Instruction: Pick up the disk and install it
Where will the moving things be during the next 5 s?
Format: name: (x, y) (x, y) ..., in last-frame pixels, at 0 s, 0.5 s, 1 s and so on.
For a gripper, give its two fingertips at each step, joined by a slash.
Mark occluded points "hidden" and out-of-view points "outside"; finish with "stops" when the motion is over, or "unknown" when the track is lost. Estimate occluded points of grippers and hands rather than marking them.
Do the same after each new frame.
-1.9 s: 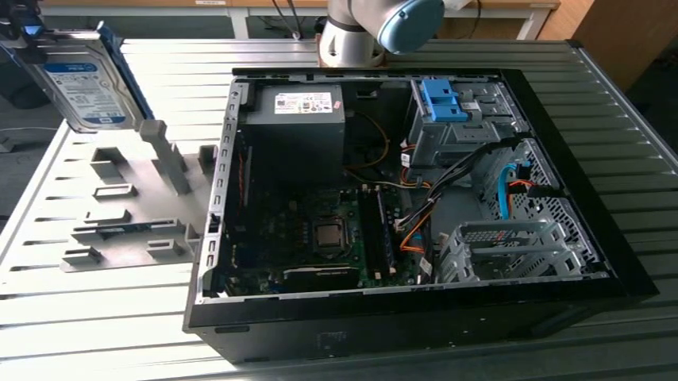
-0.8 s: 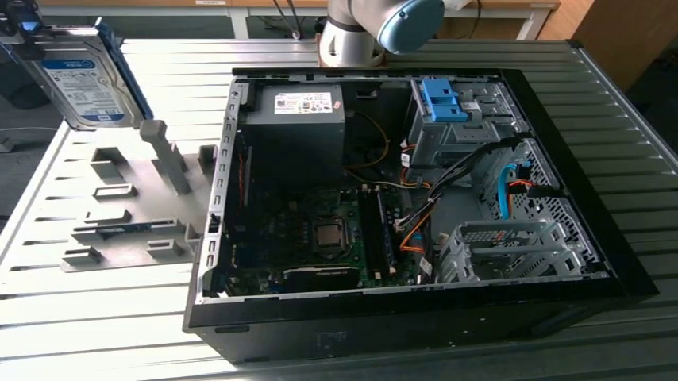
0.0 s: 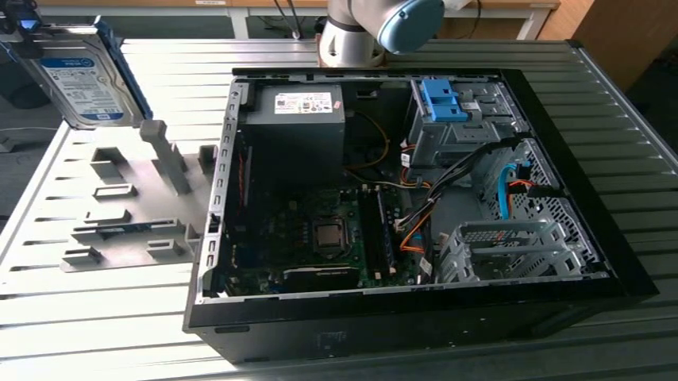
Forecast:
hard disk in blue caddy: (83, 78) (82, 77) (81, 75) (79, 74) (78, 72) (77, 70) (76, 68) (74, 65) (73, 63) stops
gripper: (47, 43)/(38, 57) (47, 42)/(38, 55) (45, 40)/(36, 53) (44, 38)/(35, 51) (43, 36)/(33, 50) (41, 34)/(32, 47) (39, 31)/(30, 44) (38, 29)/(28, 42) (36, 26)/(26, 39) (35, 24)/(25, 37) (33, 21)/(23, 34)

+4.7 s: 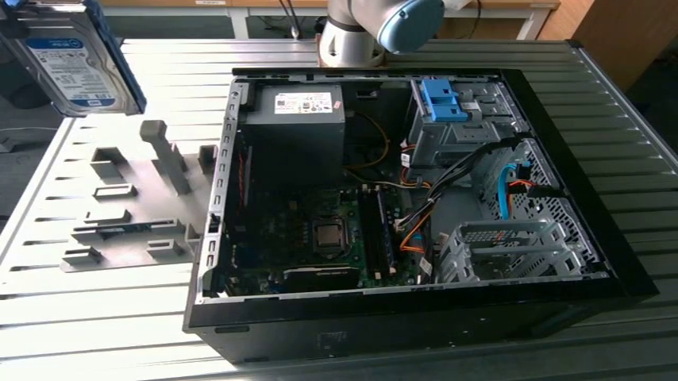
hard disk in blue caddy: (71, 60) (69, 58) (68, 56) (65, 51) (63, 48) (61, 47) (61, 45) (60, 43) (57, 38) (53, 31) (49, 24)
gripper: (34, 23)/(24, 36) (32, 20)/(22, 33) (30, 17)/(20, 30) (26, 11)/(16, 24) (23, 6)/(12, 19) (23, 6)/(12, 19) (22, 5)/(12, 18) (21, 4)/(10, 17) outside/(5, 9) outside outside

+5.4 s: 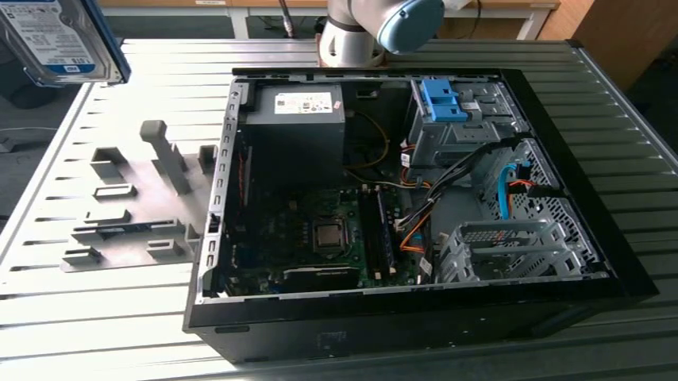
hard disk in blue caddy: (46, 19) (42, 14) (39, 8) (34, 4) (32, 1) (30, 1) stops

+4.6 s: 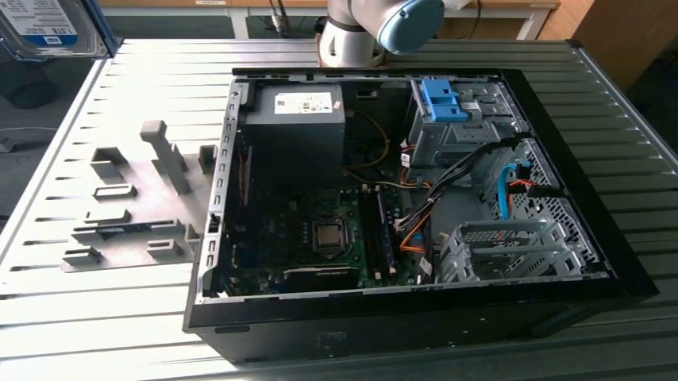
hard disk in blue caddy: (25, 0) (25, 0) (22, 0) (18, 0) (15, 0) (16, 0) (23, 0) (46, 0) (69, 0) (84, 0) (96, 0)

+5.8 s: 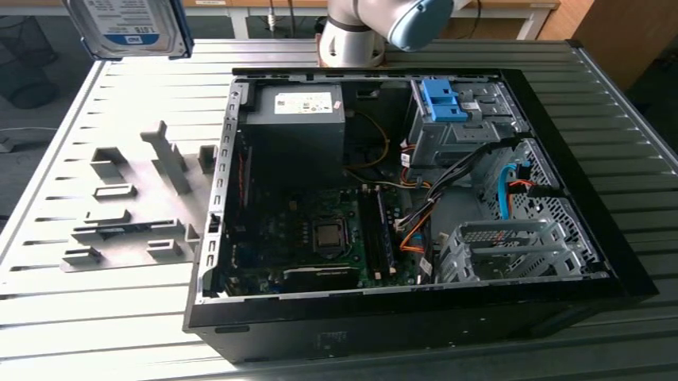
hard disk in blue caddy: (115, 0) (129, 0) (142, 0) (155, 0) (168, 0) stops

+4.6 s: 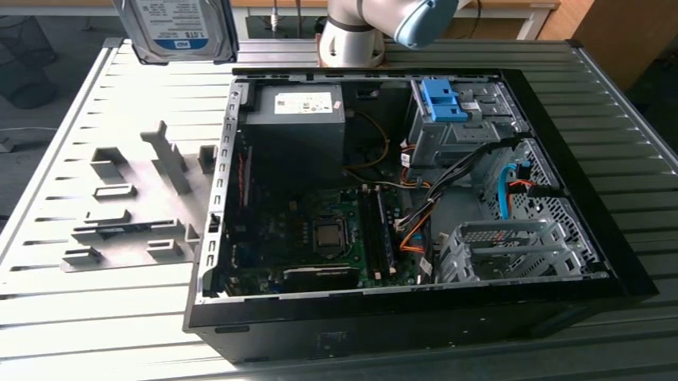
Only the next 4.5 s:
hard disk in blue caddy: (169, 1) (169, 2) (174, 2) (182, 2) (184, 2) (185, 2) (186, 2) (186, 2) (190, 2) (200, 2)

